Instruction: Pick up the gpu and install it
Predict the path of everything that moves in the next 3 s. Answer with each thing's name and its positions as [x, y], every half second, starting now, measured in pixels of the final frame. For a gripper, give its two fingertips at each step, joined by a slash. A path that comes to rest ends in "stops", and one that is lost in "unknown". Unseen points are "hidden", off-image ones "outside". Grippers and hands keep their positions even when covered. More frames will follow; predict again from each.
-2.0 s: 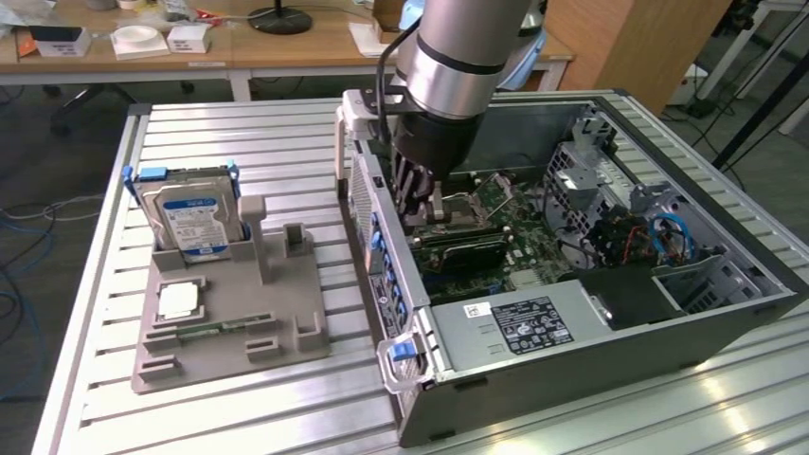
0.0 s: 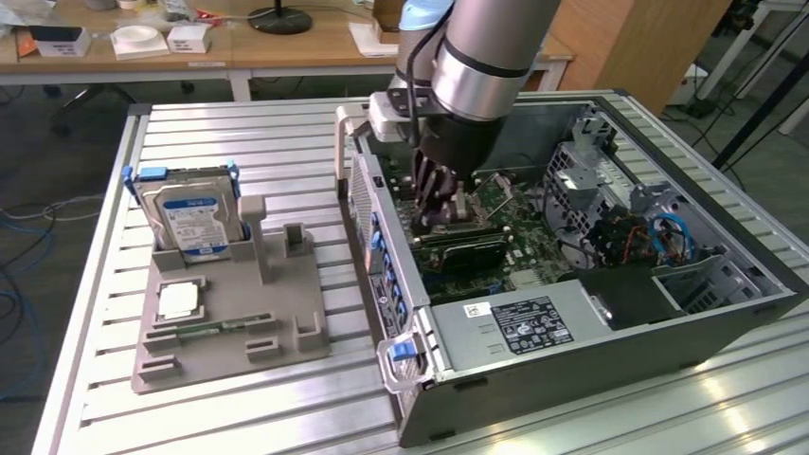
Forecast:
metal CPU socket cover: [455, 200] [463, 199] [471, 199] [479, 199] [490, 199] [500, 200] [507, 202]
gripper: [419, 232]/[419, 232] [426, 231]/[426, 232] [434, 230]/[434, 231] [442, 230]/[442, 230] [450, 229]/[450, 230] [459, 228]/[460, 229] [469, 228]/[469, 228]

